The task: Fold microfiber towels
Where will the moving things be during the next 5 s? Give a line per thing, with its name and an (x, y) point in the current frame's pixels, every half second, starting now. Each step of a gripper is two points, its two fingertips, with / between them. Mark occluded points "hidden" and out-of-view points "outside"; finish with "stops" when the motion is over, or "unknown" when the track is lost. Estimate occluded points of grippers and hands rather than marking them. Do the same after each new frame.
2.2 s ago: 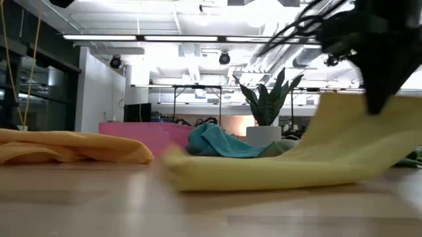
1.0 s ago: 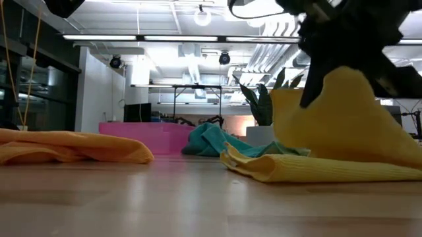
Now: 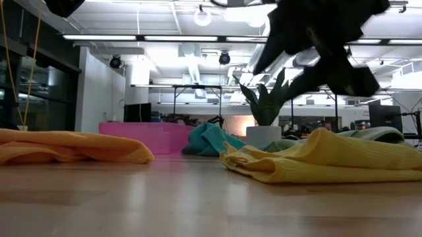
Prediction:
yellow microfiber towel: (330, 161) (330, 161) (330, 161) (330, 161) (328, 160) (311, 128) (268, 68) (238, 48) (225, 37) (212, 24) (209, 14)
robot's right gripper: (255, 75)/(276, 100) (346, 79)/(361, 94) (344, 140)/(359, 146) (334, 158)/(355, 164) (343, 163)/(344, 163) (319, 95)/(319, 95) (266, 3)/(266, 3) outside outside outside outside

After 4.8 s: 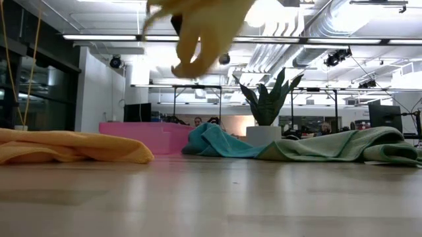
yellow microfiber towel: (204, 16) (214, 12) (208, 15) (193, 23) (177, 57) (161, 91) (165, 112) (166, 126) (165, 129) (163, 131) (162, 132)
robot's left gripper: outside outside outside outside (153, 26)/(153, 26) (168, 71)/(168, 71) (174, 95)/(174, 95) (166, 118)/(166, 118) (171, 117)/(171, 117) (166, 120)/(169, 119) (163, 105)/(171, 101)
robot's right gripper: outside outside outside outside (332, 27)/(333, 35) (339, 63)/(344, 77) (332, 76)/(337, 90) (306, 59)/(316, 75) (297, 59)/(308, 74) (295, 62)/(306, 77) (296, 62)/(306, 77)

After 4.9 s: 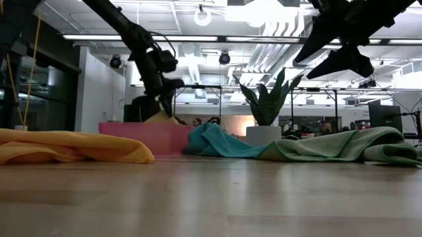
green microfiber towel: (344, 147) (344, 147) (344, 147) (344, 147) (344, 147) (338, 135) (331, 120) (323, 105) (302, 104) (314, 119) (323, 131)
robot's left gripper: (163, 111)/(170, 108) (166, 100)/(169, 99) (201, 35)/(201, 35) outside outside outside outside outside outside (198, 11)/(198, 8) (256, 96)/(265, 85)
robot's right gripper: (296, 62)/(306, 77) (296, 62)/(306, 77) (293, 61)/(304, 75) (288, 48)/(292, 66) (278, 112)/(284, 121) (252, 153)/(261, 155) (289, 149)/(290, 149) (283, 10)/(283, 10) outside outside outside

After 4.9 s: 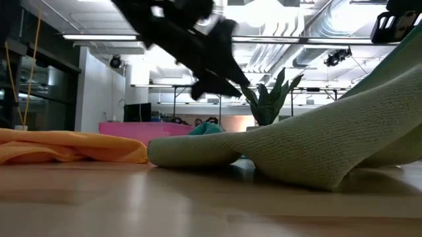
green microfiber towel: (323, 132) (325, 130) (326, 129) (310, 118) (289, 105) (239, 58) (222, 62) (221, 77) (226, 90) (245, 98) (244, 121)
robot's left gripper: (243, 87)/(250, 76) (292, 112)/(307, 103) (290, 135)/(305, 133) (285, 148)/(291, 149) (258, 53)/(258, 53) outside outside outside outside outside (174, 20)/(174, 20)
robot's right gripper: outside outside outside outside outside outside outside (304, 9)/(304, 9) (310, 5)/(310, 5) (310, 10)/(310, 10) (335, 51)/(335, 51)

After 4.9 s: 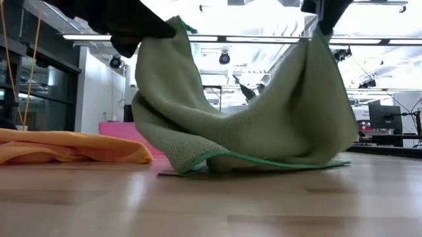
green microfiber towel: (244, 118) (244, 133) (242, 145) (232, 144) (223, 144) (219, 144) (218, 144) (226, 120) (237, 91) (248, 62) (233, 51)
robot's left gripper: (175, 20)/(175, 20) (162, 66)/(162, 66) (148, 75)/(138, 58) (133, 59)/(111, 34) (115, 90)/(94, 80) (90, 75)/(69, 64) (95, 89)/(78, 79) (85, 87)/(78, 82) (89, 53)/(89, 53) outside outside
robot's right gripper: (324, 38)/(324, 38) (374, 110)/(374, 110) (374, 114)/(374, 114) (376, 113)/(376, 113) (376, 112)/(376, 112) (367, 112)/(367, 112) (365, 112)/(365, 112) (365, 112)/(365, 112) (382, 85)/(382, 85) outside outside

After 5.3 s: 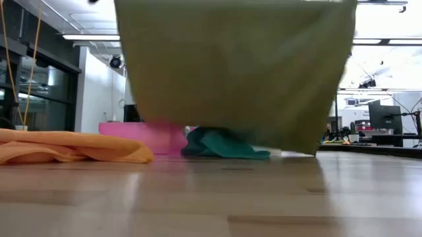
green microfiber towel: (236, 69) (234, 118) (234, 125) (234, 132) (248, 142) (259, 147) (260, 147) (260, 151) (254, 159) stops
robot's left gripper: outside (0, 69)/(0, 69) outside (36, 45)/(36, 45) (114, 97)/(114, 97) (132, 109)/(132, 109) (139, 106)/(139, 106) (139, 107)/(140, 107) (131, 102)/(134, 102) (156, 106)/(162, 101) (147, 132)/(155, 129)
robot's right gripper: (361, 2)/(361, 2) outside outside outside (406, 106)/(406, 106) (381, 118)/(381, 118) (375, 120)/(375, 120) (378, 121)/(378, 121) (386, 112)/(380, 107) (396, 107)/(395, 107) (393, 106)/(394, 106)

